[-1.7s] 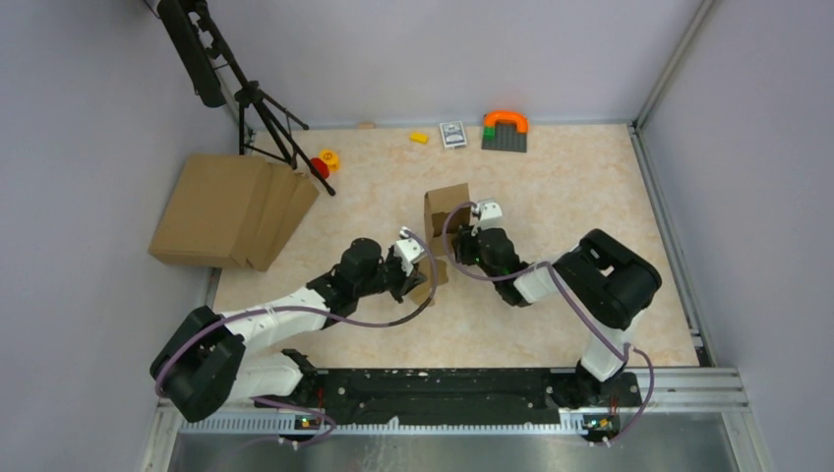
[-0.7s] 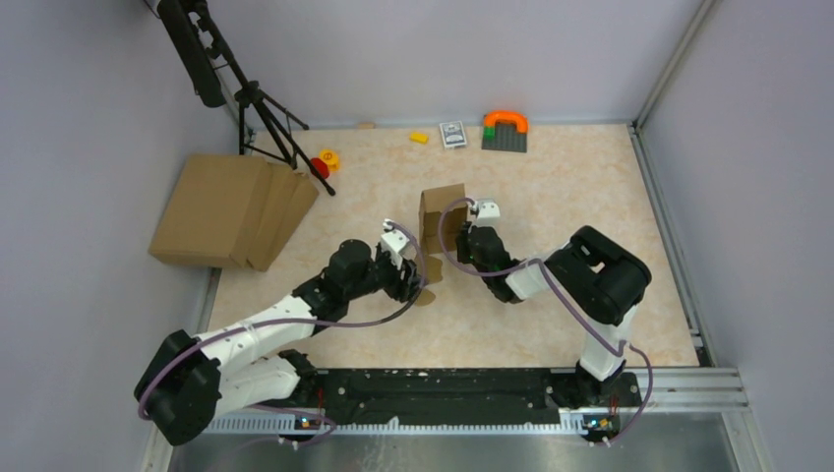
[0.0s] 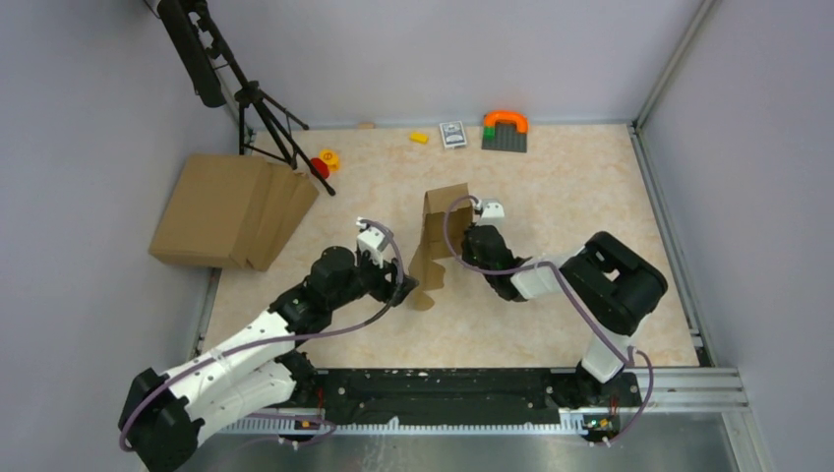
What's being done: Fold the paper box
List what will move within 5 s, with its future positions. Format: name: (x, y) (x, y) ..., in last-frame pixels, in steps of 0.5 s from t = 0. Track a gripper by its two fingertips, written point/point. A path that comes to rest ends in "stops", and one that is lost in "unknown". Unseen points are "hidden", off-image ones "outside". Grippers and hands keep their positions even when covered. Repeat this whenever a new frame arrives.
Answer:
brown cardboard folding box: (440, 241) (443, 246) (447, 250) (451, 253) (453, 254) (456, 254) (462, 251) (465, 225) (458, 213) (450, 218) (443, 223)
robot's left gripper: (397, 268)/(417, 281) (378, 267)/(403, 278) (382, 293)/(382, 293) (413, 300)/(413, 300) (426, 296)/(426, 296) (435, 300)/(435, 300) (424, 303)/(424, 303) (418, 304)/(430, 309) (407, 276)/(428, 277) (402, 256)/(424, 255) (411, 254)/(411, 254)
robot's right gripper: (464, 243)/(464, 243) (471, 257)/(472, 257) (482, 268)/(482, 268) (474, 290)/(475, 290) (464, 290)/(464, 290) (465, 290)/(465, 290) (475, 306)/(476, 306) (449, 258)/(449, 258) (431, 253)/(432, 254) (424, 261)/(424, 262) (422, 264)/(423, 265)

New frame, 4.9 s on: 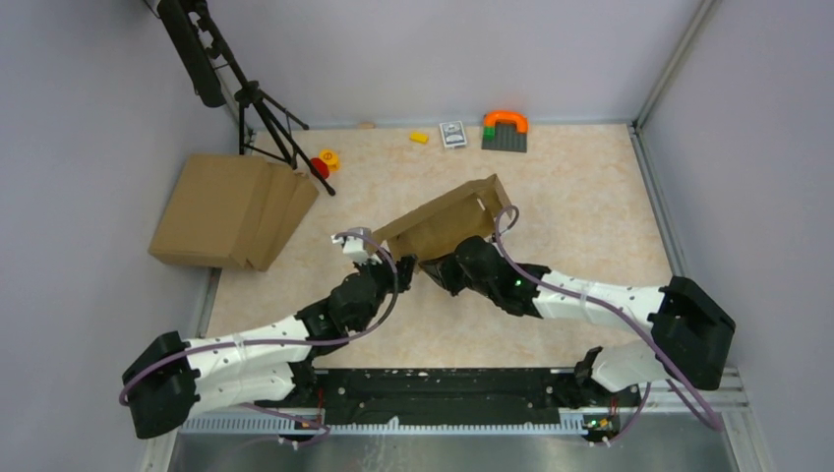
brown cardboard folding box: (443, 223) (439, 227) (443, 250) (450, 281) (449, 295) (457, 275) stops
robot's left gripper: (412, 254)/(413, 254) (404, 250)/(404, 250) (400, 264)/(400, 264) (402, 295)/(402, 295) (392, 296)/(402, 299) (405, 294)/(405, 294) (407, 289)/(407, 289) (399, 292)/(407, 296) (403, 288)/(410, 291) stops
robot's right gripper: (422, 265)/(422, 265) (421, 258)/(433, 280) (463, 277)/(486, 292) (504, 291)/(538, 298) (502, 315)/(528, 324) (480, 321)/(498, 334) (484, 308)/(508, 320) (492, 310)/(520, 323) (492, 312)/(520, 323) (490, 315)/(518, 327) (478, 310)/(497, 323)

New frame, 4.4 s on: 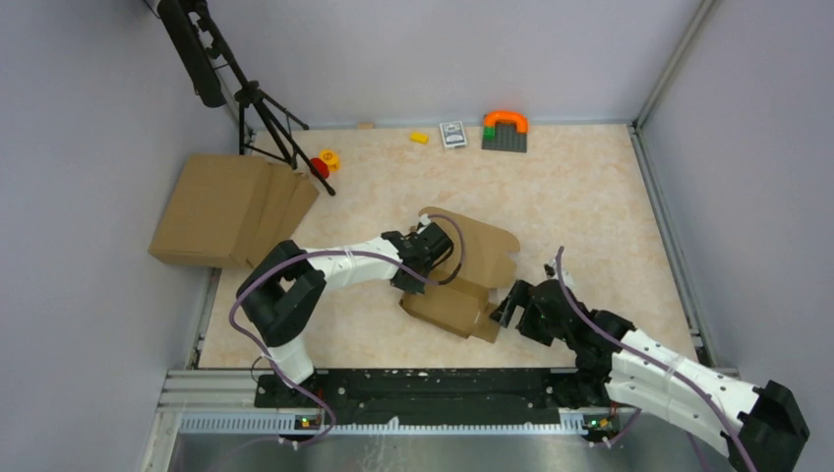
robot's right gripper: (492, 315)/(519, 327) (478, 310)/(497, 323) (485, 305)/(510, 318) (490, 311)/(517, 324) (489, 318)/(505, 326) (500, 322)/(503, 323) (494, 312)/(494, 312) (470, 297)/(471, 297) (465, 298)/(473, 300) (461, 303)/(475, 305) (476, 311)/(476, 311)

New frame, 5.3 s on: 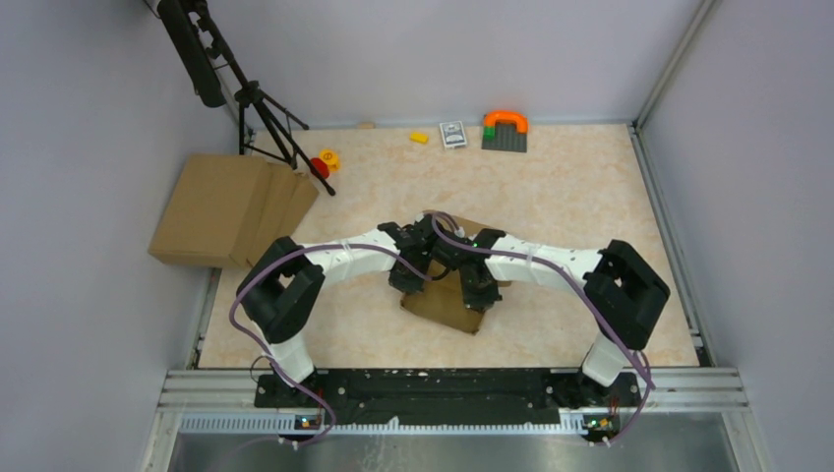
brown cardboard folding box: (453, 271) (452, 267) (451, 265) (450, 263) (449, 261) (443, 252) stops
robot's left gripper: (409, 293)/(409, 293) (410, 292)/(410, 292) (411, 293)/(411, 293) (412, 294)/(412, 294) (411, 295)/(411, 295) (409, 290)/(409, 290) (402, 289)/(402, 289) (402, 289)/(402, 289) (391, 290)/(404, 290) (384, 275)/(406, 275) (385, 275)/(410, 275)
robot's right gripper: (482, 310)/(482, 310) (468, 295)/(469, 295) (476, 287)/(503, 286) (474, 298)/(498, 297) (489, 296)/(489, 296) (488, 288)/(499, 287) (480, 276)/(502, 274) (481, 282)/(482, 282) (478, 284)/(488, 283) (476, 275)/(496, 273) (466, 266)/(491, 264)

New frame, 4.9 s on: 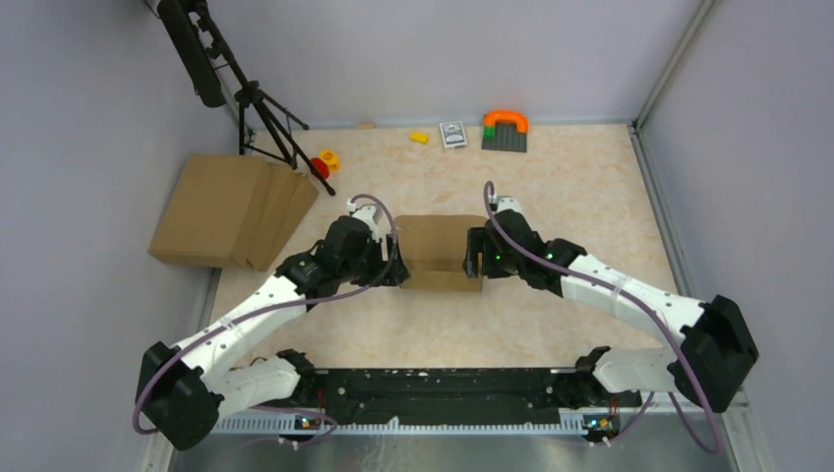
robot's left gripper: (383, 274)/(408, 274) (391, 273)/(411, 274) (395, 266)/(409, 266) (398, 263)/(407, 262) (400, 260)/(408, 258) (405, 263)/(408, 262) (405, 261)/(408, 261) (394, 250)/(408, 247) (399, 250)/(408, 247) (398, 275)/(407, 273) (393, 268)/(409, 267)
robot's right gripper: (465, 265)/(491, 263) (470, 266)/(489, 264) (472, 266)/(491, 266) (475, 259)/(489, 260) (475, 253)/(487, 256) (476, 253)/(484, 256) (477, 254)/(484, 256) (478, 240)/(495, 245) (482, 248)/(496, 252) (483, 265)/(496, 268) (485, 260)/(502, 263)

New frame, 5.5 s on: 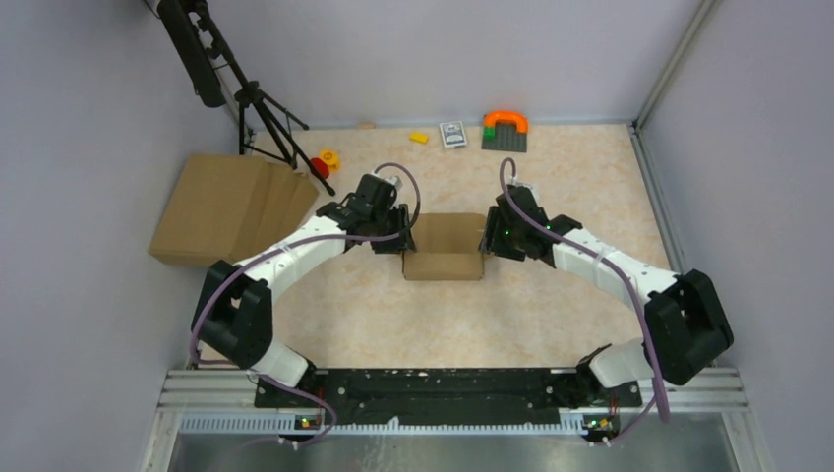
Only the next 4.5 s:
brown cardboard folding box: (443, 246) (445, 261) (447, 278) (449, 278) (454, 274) (460, 271) (464, 268) stops
robot's left gripper: (402, 250)/(414, 249) (409, 286)/(419, 287) (413, 318)/(422, 319) (409, 319)/(421, 321) (418, 293)/(418, 293) (416, 291)/(416, 291) (420, 295)/(428, 296) (389, 267)/(411, 266) (402, 265)/(415, 263) (417, 256)/(417, 256)
robot's right gripper: (481, 248)/(498, 251) (481, 271)/(497, 273) (491, 307)/(508, 309) (490, 309)/(504, 311) (481, 283)/(497, 284) (486, 296)/(510, 297) (499, 304)/(499, 304) (504, 296)/(504, 296) (503, 294)/(504, 294) (497, 291)/(501, 290)

